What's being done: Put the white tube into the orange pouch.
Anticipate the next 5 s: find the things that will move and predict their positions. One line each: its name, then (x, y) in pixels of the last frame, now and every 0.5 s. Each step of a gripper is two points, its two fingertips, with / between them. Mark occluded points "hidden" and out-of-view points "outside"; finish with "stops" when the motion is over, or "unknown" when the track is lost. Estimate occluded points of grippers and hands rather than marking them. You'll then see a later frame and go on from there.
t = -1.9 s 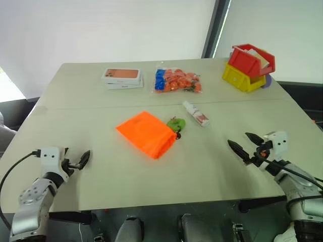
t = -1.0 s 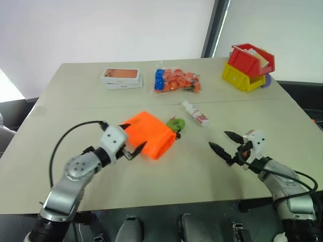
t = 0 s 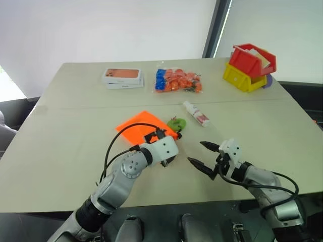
white tube: (196, 114) (196, 114) (196, 114) (195, 114) (194, 113) (196, 113) (197, 140) (178, 148) (174, 147) (169, 138) (177, 148)
left gripper: (166, 130)/(176, 152) (153, 128)/(164, 147) (141, 126)/(152, 143) (142, 127)/(151, 139) (145, 131)/(151, 136) (147, 132)/(152, 136) (153, 134)/(156, 136) (154, 136)/(157, 137) (154, 136)/(157, 138) (155, 142)/(158, 144) (152, 136)/(155, 138)
right gripper: (187, 157)/(199, 142) (186, 153)/(199, 138) (186, 149)/(199, 134) (189, 133)/(201, 124) (192, 121)/(202, 117) (195, 119)/(203, 116) (201, 149)/(210, 143) (181, 157)/(191, 150) (175, 154)/(184, 147) (170, 146)/(178, 140) (180, 157)/(189, 150)

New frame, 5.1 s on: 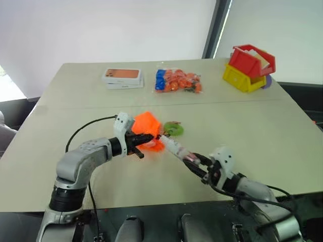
orange drawstring pouch: (145, 132) (143, 132) (144, 131) (145, 131) (143, 135) (144, 136) (146, 137) (148, 139) (147, 141) (146, 144) (144, 144)
white tube: (180, 150) (168, 155) (168, 161) (175, 153) (168, 140) (167, 148) (163, 148) (158, 145) (153, 144) (151, 147) (150, 147)
left gripper: (151, 135)/(154, 137) (148, 135)/(151, 138) (153, 132)/(156, 135) (155, 137)/(157, 139) (160, 146)/(163, 147) (160, 145)/(163, 146) (159, 147)/(162, 148) (155, 151)/(158, 153) (148, 158)/(151, 160) (144, 157)/(148, 165) (136, 150)/(140, 158)
right gripper: (183, 160)/(192, 153) (172, 164)/(180, 157) (171, 171)/(180, 163) (177, 162)/(186, 156) (167, 148)/(176, 142) (169, 156)/(178, 149) (167, 157)/(177, 148) (165, 157)/(176, 146) (166, 164)/(178, 149) (174, 134)/(191, 127) (177, 132)/(187, 127)

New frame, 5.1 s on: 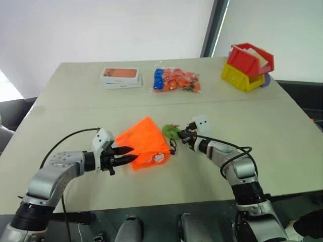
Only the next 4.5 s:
green fuzzy ring: (172, 132) (171, 132) (176, 129) (192, 116) (189, 116) (186, 116) (185, 118) (189, 117) (206, 116) (204, 128)
left gripper: (134, 149)/(138, 156) (135, 149)/(140, 156) (137, 148)/(142, 155) (145, 140)/(149, 150) (163, 134)/(168, 150) (174, 139)/(177, 155) (176, 143)/(178, 154) (173, 149)/(173, 153) (166, 155)/(166, 160) (140, 139)/(145, 150)
right gripper: (177, 133)/(186, 128) (172, 133)/(183, 128) (181, 129)/(185, 127) (198, 117)/(201, 116) (195, 117)/(199, 115) (192, 117)/(196, 115) (191, 118)/(195, 116) (195, 116)/(199, 114) (211, 116)/(215, 114) (217, 127)/(230, 123)

